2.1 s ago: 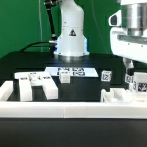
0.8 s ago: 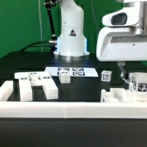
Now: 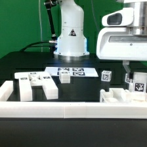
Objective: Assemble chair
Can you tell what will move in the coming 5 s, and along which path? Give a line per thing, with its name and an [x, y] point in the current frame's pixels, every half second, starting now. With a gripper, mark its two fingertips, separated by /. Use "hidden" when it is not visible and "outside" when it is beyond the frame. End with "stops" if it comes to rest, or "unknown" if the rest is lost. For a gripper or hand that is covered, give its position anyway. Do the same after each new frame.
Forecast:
gripper: [134, 79]/[146, 79] [134, 79]/[145, 81] [136, 78]/[142, 82] [137, 78]/[140, 82] [133, 76]/outside [129, 77]/outside [127, 78]/outside [126, 79]/outside [134, 79]/[146, 79] [136, 78]/outside [139, 78]/[146, 81]

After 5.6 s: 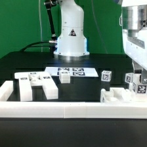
gripper: [139, 78]/[144, 82] [134, 76]/outside [130, 77]/outside [126, 80]/outside [130, 80]/outside [134, 80]/[146, 80] [134, 80]/[146, 82] [136, 79]/[143, 82] [136, 78]/[145, 83] [131, 78]/outside [128, 79]/outside

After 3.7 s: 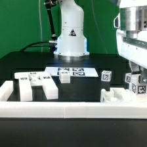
gripper: [137, 79]/[143, 83] [135, 77]/outside [130, 78]/outside [128, 80]/outside [127, 81]/outside [132, 81]/outside [134, 80]/[146, 81] [135, 80]/[146, 82] [136, 79]/[144, 82] [136, 78]/outside [131, 78]/outside

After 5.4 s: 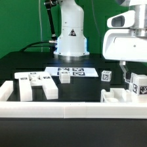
white chair leg: [140, 90] [140, 90] [140, 90] [134, 89] [127, 89] [129, 89] [131, 89] stops
white chair seat: [124, 99] [124, 99] [124, 99] [118, 98] [112, 96] [114, 97] [116, 98] stops
gripper: [131, 79]/outside [131, 80]/outside [133, 81]/outside [135, 80]/outside [123, 79]/[136, 81] [116, 64]/[143, 66] [110, 59]/[138, 61] [94, 55]/[121, 55] [95, 55]/[122, 56] [80, 62]/[104, 62] [68, 63]/[90, 63]

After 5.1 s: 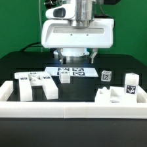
white chair leg: [65, 76] [65, 76] [65, 76] [65, 76] [65, 76] [65, 76] [65, 76] [65, 76] [65, 76] [63, 76] [66, 69]
gripper: [65, 64]/[87, 63] [61, 63]/[82, 63] [57, 67]/[77, 66] [59, 68]/[79, 66] [62, 70]/[82, 67] [58, 69]/[77, 67] [56, 72]/[75, 71] [55, 76]/[74, 75] [54, 78]/[73, 77] [59, 78]/[68, 77] [62, 70]/[71, 69]

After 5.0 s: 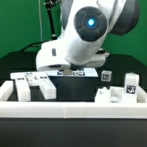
white chair leg: [66, 69] [70, 67] [74, 64] [81, 61] [79, 65] [86, 65] [97, 64] [107, 62] [107, 65] [107, 69] [107, 72]
gripper: [62, 70]/[71, 69] [65, 67]/[74, 66] [71, 61]/[81, 60] [74, 58]/[84, 57] [75, 55]/[86, 56] [85, 54]/[96, 54] [89, 54]/[100, 55] [102, 50]/[113, 50] [101, 56]/[113, 55] [98, 58]/[111, 58] [100, 63]/[112, 63]

